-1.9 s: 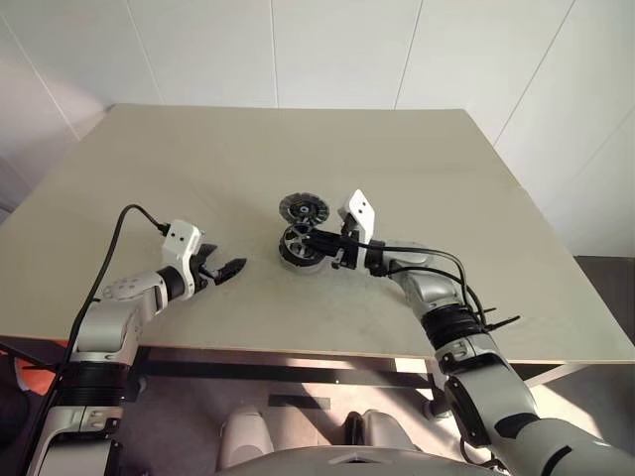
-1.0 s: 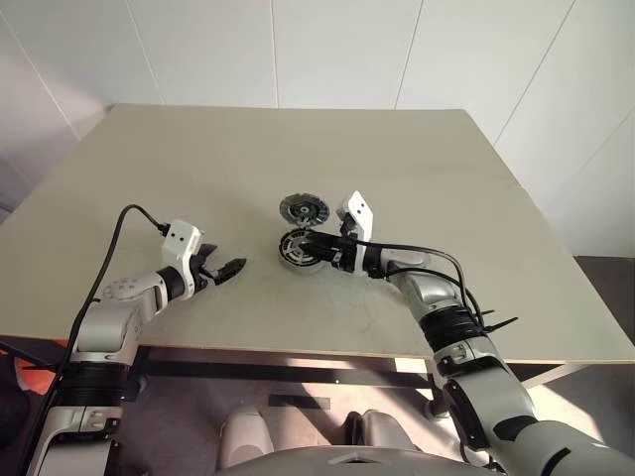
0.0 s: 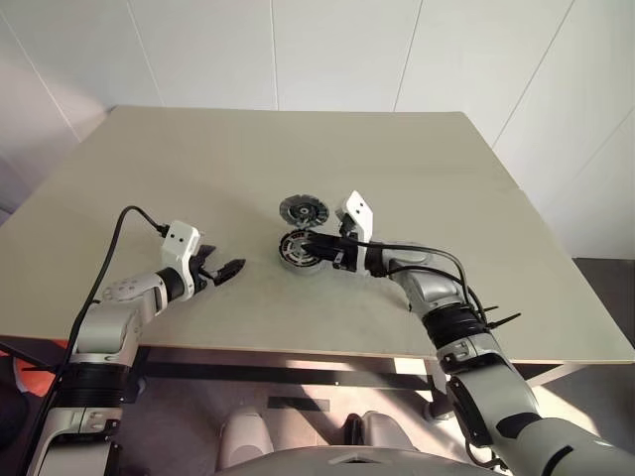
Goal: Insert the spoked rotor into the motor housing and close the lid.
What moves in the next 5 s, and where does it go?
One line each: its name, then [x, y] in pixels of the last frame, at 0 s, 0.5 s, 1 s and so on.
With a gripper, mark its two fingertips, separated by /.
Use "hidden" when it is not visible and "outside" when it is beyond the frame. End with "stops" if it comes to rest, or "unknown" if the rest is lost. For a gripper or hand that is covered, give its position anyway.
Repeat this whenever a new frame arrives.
spoked metal rotor: [302, 248] [304, 248] [300, 248] [297, 247] [294, 247] [298, 235] [308, 230] [303, 242] [305, 246] [310, 247] [313, 247]
round motor housing: [303, 252] [304, 252] [300, 252] [297, 251] [295, 251] [299, 239] [309, 234] [304, 247] [306, 250] [311, 251] [313, 251]
round gray motor lid: [304, 211] [305, 211] [302, 210] [298, 210] [295, 209] [315, 210] [333, 207] [321, 214] [321, 217] [326, 218] [325, 222]
right gripper: [301, 246]/[307, 236] [328, 251]/[327, 226] [330, 277]/[319, 240] [325, 271]/[317, 240] [320, 265]/[314, 240] [316, 258]/[313, 232] [314, 250]/[311, 223] [301, 260]/[303, 229] [294, 237]/[299, 207] [289, 204]/[297, 178] [306, 185]/[319, 167]

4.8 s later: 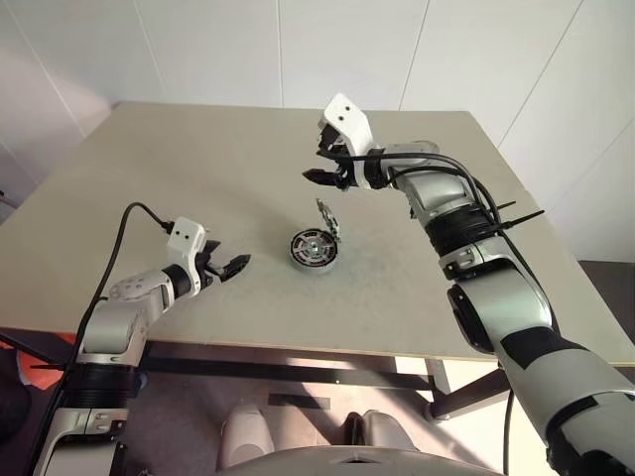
round gray motor lid: [328, 219] [320, 226] [313, 233] [310, 243] [311, 243] [311, 244] [311, 245] [314, 247] [315, 249] stops
right gripper: [302, 174]/[316, 152] [314, 203]/[323, 190] [325, 233]/[330, 228] [308, 241]/[313, 236] [301, 240]/[315, 223] [298, 246]/[317, 218] [297, 252]/[315, 224] [301, 252]/[316, 227] [303, 254]/[316, 229] stops

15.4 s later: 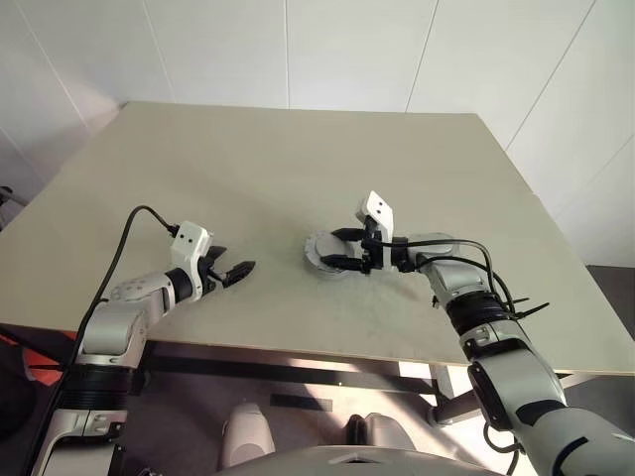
left gripper: [227, 248]/[256, 262] [227, 248]/[256, 262] [227, 248]/[256, 262] [227, 248]/[256, 262] [227, 248]/[256, 262] [227, 248]/[256, 262] [227, 248]/[256, 262] [227, 248]/[256, 262] [261, 228]/[285, 237] [298, 231]/[312, 233] [311, 246]/[319, 247]

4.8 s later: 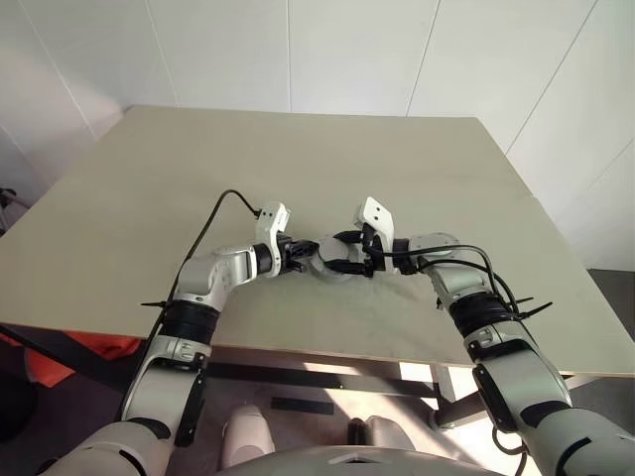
round motor housing: [331, 260] [331, 260] [332, 260] [333, 260] [333, 260] [330, 261] [322, 260] [311, 261] [308, 260] [306, 256] [303, 253]
round gray motor lid: [332, 255] [332, 255] [333, 255] [334, 255] [334, 256] [330, 256] [322, 255] [311, 256] [307, 255] [305, 251] [302, 248]
left gripper: [312, 246]/[319, 246] [311, 246]/[319, 248] [311, 246]/[319, 248] [311, 246]/[319, 247] [310, 247]/[319, 249] [308, 245]/[316, 247] [300, 243]/[309, 246] [293, 240]/[301, 241] [290, 237]/[299, 238] [286, 235]/[294, 236] [248, 216]/[255, 216]
right gripper: [323, 264]/[332, 236] [323, 263]/[335, 234] [330, 235]/[345, 212] [350, 244]/[359, 241] [349, 256]/[357, 257] [339, 257]/[353, 266] [325, 249]/[341, 265] [317, 252]/[332, 266] [316, 248]/[330, 262] [313, 239]/[328, 254] [309, 232]/[323, 248]

